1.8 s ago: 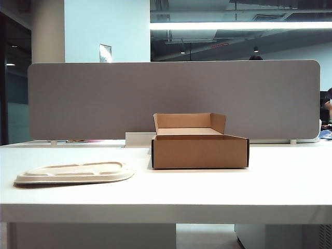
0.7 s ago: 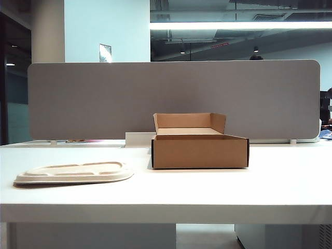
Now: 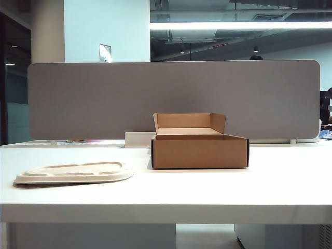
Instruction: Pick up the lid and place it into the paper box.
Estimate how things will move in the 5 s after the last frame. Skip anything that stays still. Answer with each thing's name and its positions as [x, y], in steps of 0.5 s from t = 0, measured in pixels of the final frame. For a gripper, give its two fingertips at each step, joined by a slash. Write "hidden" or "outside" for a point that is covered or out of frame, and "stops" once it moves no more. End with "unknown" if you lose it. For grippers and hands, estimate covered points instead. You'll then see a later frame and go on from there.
beige oval lid: [74, 173] [74, 173] [74, 173] [74, 173] [74, 173] [74, 173] [77, 172] [83, 171] [102, 156] [104, 163] [104, 169]
robot's left gripper: outside outside outside/[3, 117] outside/[17, 145] [2, 182]/[23, 160] [12, 184]/[33, 163] [18, 188]/[38, 167] [25, 176]/[29, 172] [41, 158]/[44, 154] [63, 123]/[64, 122] [40, 153]/[49, 143]

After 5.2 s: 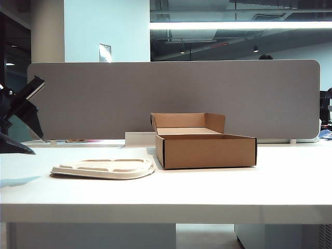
beige oval lid: [104, 169] [104, 169] [104, 169] [105, 169] [109, 169] [116, 168] [123, 168] [124, 167] [125, 167] [144, 164] [150, 148]
robot's left gripper: [35, 153]/[45, 143] [42, 156]/[56, 146] [38, 172]/[59, 158] [48, 177]/[66, 163] [58, 176]/[76, 161] [75, 165]/[83, 157] [73, 168]/[86, 156] [66, 174]/[83, 159] [77, 172]/[92, 158] [108, 161]/[112, 157] [119, 134]/[121, 132]

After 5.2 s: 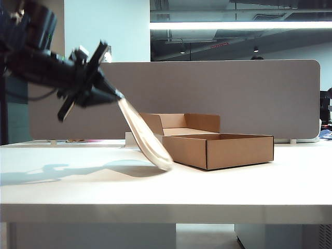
beige oval lid: [146, 135] [167, 95] [185, 113] [184, 125] [167, 119] [179, 107] [204, 118] [211, 126] [211, 130] [205, 140] [200, 148]
robot's left gripper: [121, 103]/[122, 101] [143, 61]/[144, 59] [182, 79]/[183, 78] [175, 92]/[176, 91] [155, 90]/[156, 89] [166, 67]/[168, 66] [189, 90]/[190, 89] [193, 90]/[194, 89] [195, 104]/[204, 95] [183, 93]/[194, 79] [171, 79]/[181, 62]

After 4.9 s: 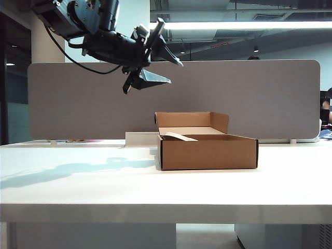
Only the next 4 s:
robot's left gripper: [171, 82]/[182, 65] [164, 41]/[164, 40] [105, 37]/[106, 36] [75, 18]/[76, 18] [33, 31]/[34, 30] outside outside outside outside

